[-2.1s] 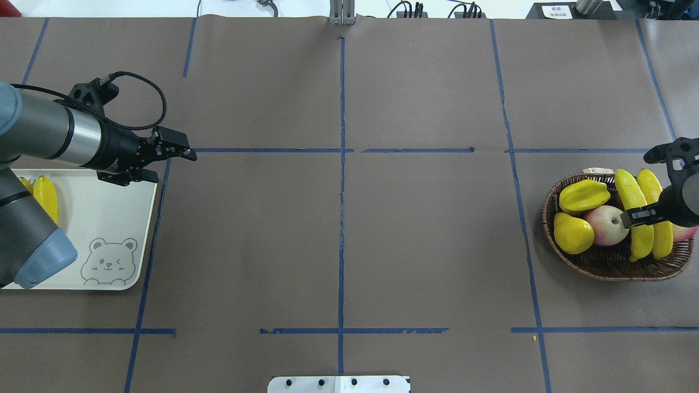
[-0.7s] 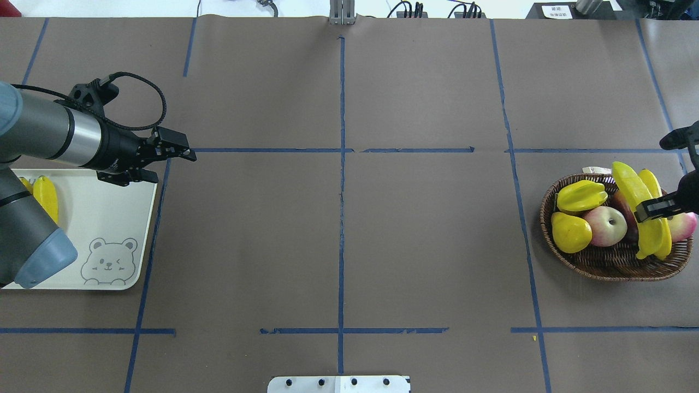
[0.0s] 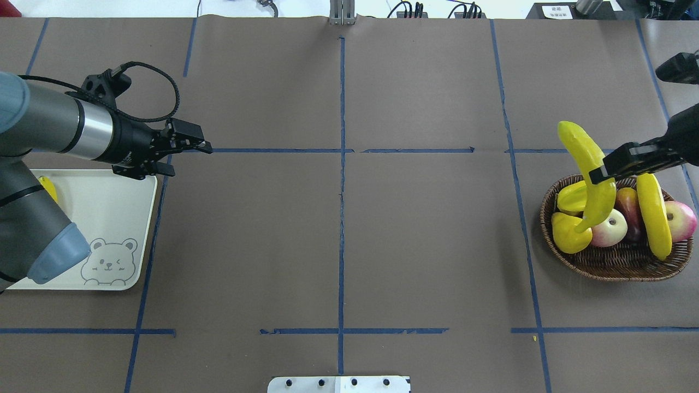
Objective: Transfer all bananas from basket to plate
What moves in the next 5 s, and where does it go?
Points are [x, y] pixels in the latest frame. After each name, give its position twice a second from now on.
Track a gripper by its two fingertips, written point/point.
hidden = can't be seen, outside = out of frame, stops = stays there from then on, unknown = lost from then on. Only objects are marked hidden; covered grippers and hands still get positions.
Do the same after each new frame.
bright yellow banana: [591, 177] [478, 186] [416, 204] [363, 225] [341, 233] [341, 233] [333, 230] [312, 221] [228, 206] [130, 205] [79, 214]
robot's left gripper: [176, 170]/[210, 150] [248, 175]/[280, 147] [299, 182]/[324, 148] [323, 192]/[349, 158] [330, 209]/[358, 176] [342, 209]/[359, 189] [346, 206]/[356, 195] [331, 201]/[341, 190] [244, 178]/[256, 171] [124, 178]/[138, 174] [78, 197]/[92, 192]
robot's right gripper: [589, 180]/[604, 179] [478, 187]/[493, 190] [378, 219]/[394, 221] [344, 240]/[361, 241] [335, 242]/[353, 243] [335, 242]/[353, 243] [329, 240]/[359, 241] [328, 235]/[373, 238] [360, 216]/[404, 222] [418, 194]/[465, 200] [476, 193]/[523, 191]

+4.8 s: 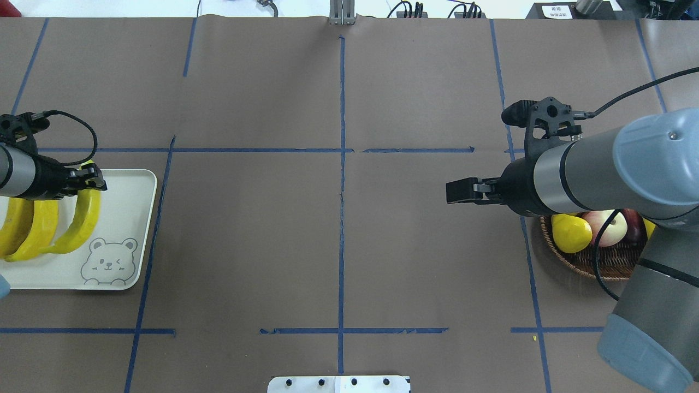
robot's left gripper: [89, 191]/[103, 186] [71, 201]/[87, 196] [63, 200]/[104, 189] [88, 197]/[127, 183] [106, 192]/[144, 174] [109, 190]/[147, 173] [112, 189]/[149, 172] [116, 187]/[153, 169] stops
robot's right gripper: [451, 197]/[499, 197] [503, 190]/[550, 188] [546, 198]/[594, 194] [592, 213]/[641, 204] [632, 209]/[684, 199] [641, 213]/[693, 203] [640, 219]/[689, 209] [636, 226]/[684, 215] [637, 229]/[681, 219] [643, 229]/[670, 223] [644, 223]/[667, 217]

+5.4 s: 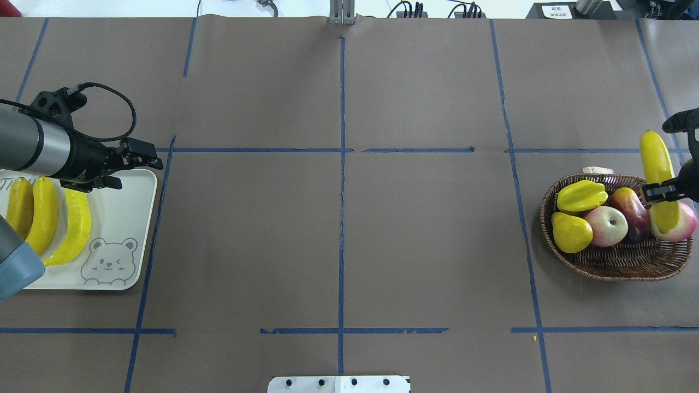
golden yellow banana: [660, 181] [553, 190] [447, 198] [358, 206] [350, 211] [342, 216] [321, 217] [276, 209] [231, 202] [168, 207] [101, 221]
robot's left gripper: [122, 183]/[160, 165] [134, 177]/[171, 158] [203, 174]/[237, 146] [283, 175]/[312, 139] [315, 195]/[345, 161] [330, 211]/[362, 178] [342, 208]/[360, 192] [341, 204]/[355, 192] [276, 187]/[289, 177] [152, 186]/[166, 179] [104, 203]/[119, 197]
robot's right gripper: [645, 199]/[669, 194] [526, 158]/[547, 158] [412, 178]/[432, 182] [339, 225]/[358, 228] [323, 236]/[341, 238] [322, 236]/[340, 239] [321, 237]/[344, 239] [318, 234]/[360, 239] [364, 210]/[403, 218] [434, 172]/[469, 184] [454, 165]/[489, 178]

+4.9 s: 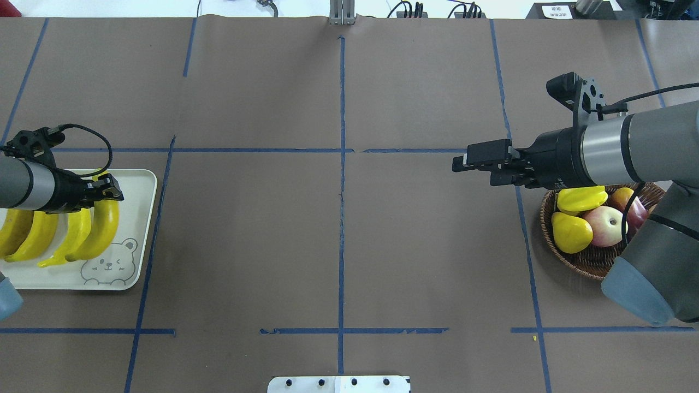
robot's left gripper: [105, 202]/[121, 196] [96, 208]/[125, 197] [60, 184]/[98, 171] outside outside outside outside outside outside outside outside
robot's right gripper: [454, 165]/[488, 178] [460, 159]/[494, 173] [514, 137]/[554, 143] [622, 118]/[665, 108] outside outside outside outside outside outside outside

